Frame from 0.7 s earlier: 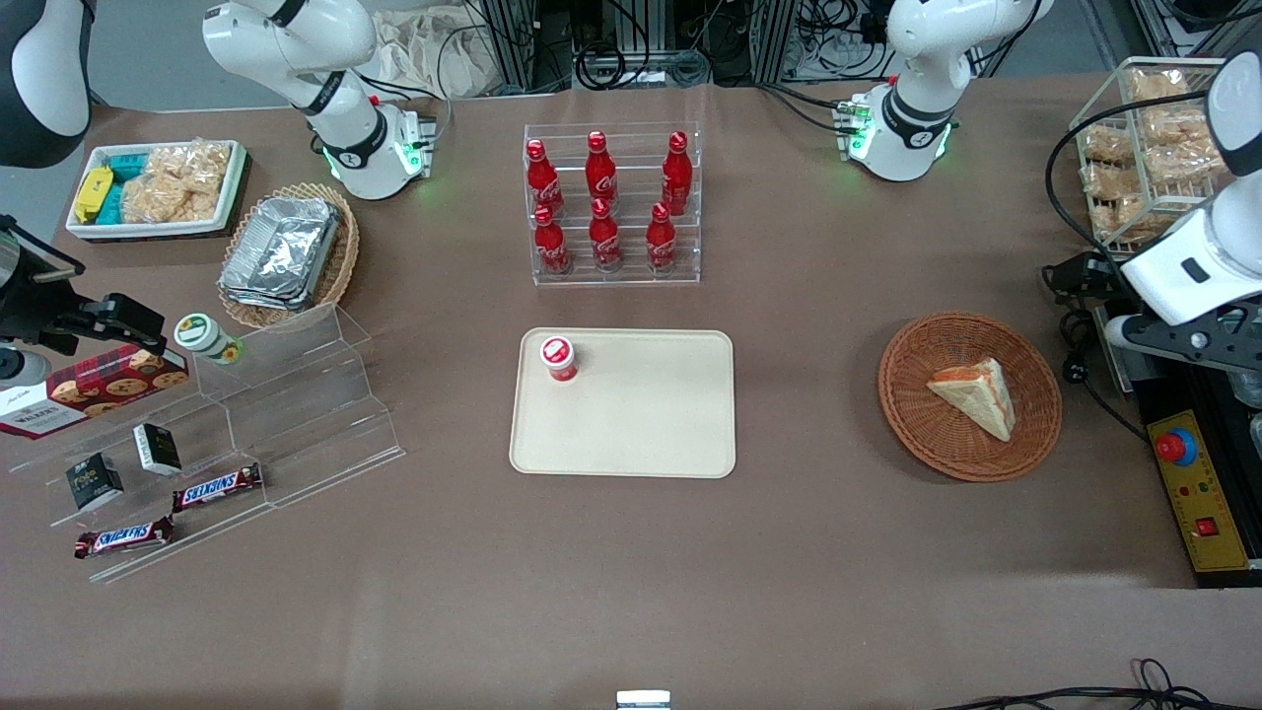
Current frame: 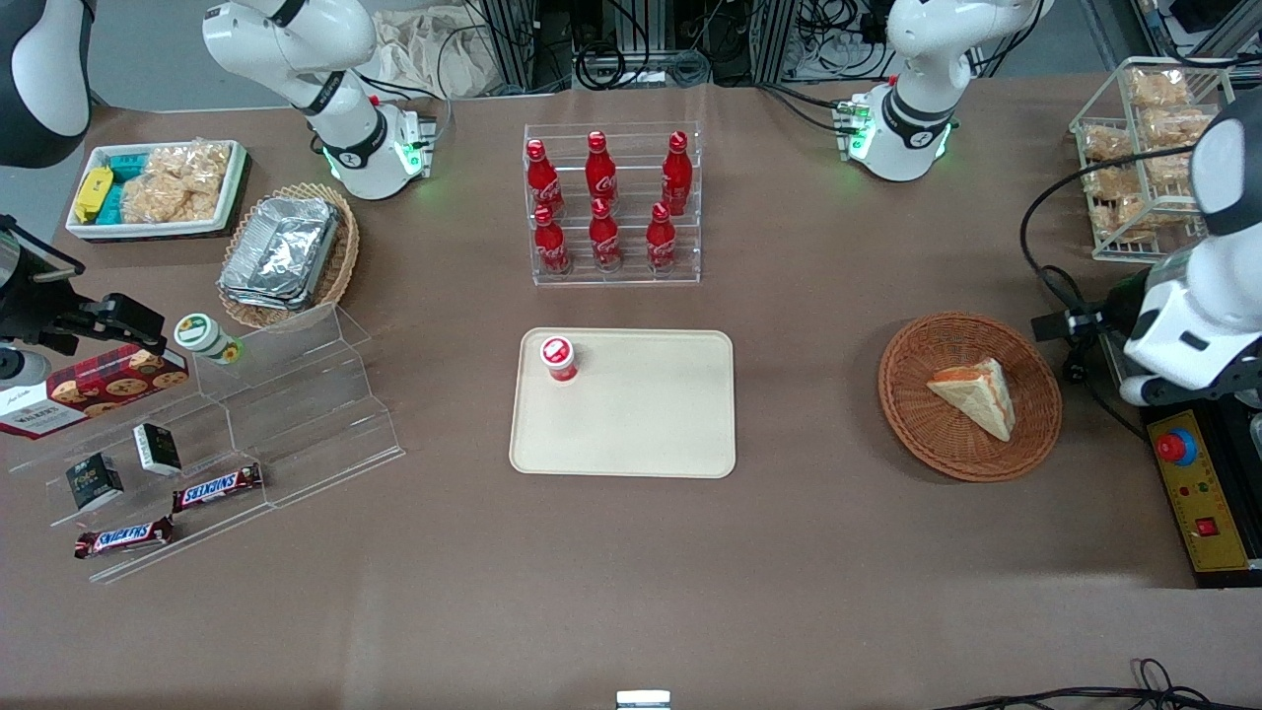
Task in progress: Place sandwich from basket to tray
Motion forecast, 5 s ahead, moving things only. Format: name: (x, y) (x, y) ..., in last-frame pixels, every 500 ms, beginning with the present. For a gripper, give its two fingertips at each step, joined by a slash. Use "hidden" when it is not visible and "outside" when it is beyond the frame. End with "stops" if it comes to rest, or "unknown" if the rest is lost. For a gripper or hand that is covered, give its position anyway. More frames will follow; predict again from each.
triangular sandwich: (978, 396) (978, 396) (978, 396) (978, 396) (980, 397) (989, 401) (917, 403) hidden hidden hidden (698, 416)
gripper: (1038, 338)/(1108, 323) (1021, 386)/(1069, 355) (988, 407)/(1012, 363) (987, 406)/(1007, 362) (974, 408)/(991, 376) (995, 400)/(1007, 388) (933, 403)/(945, 397) (761, 378)/(773, 376) (697, 405)/(707, 403) (688, 411)/(719, 406) (736, 407)/(795, 393)

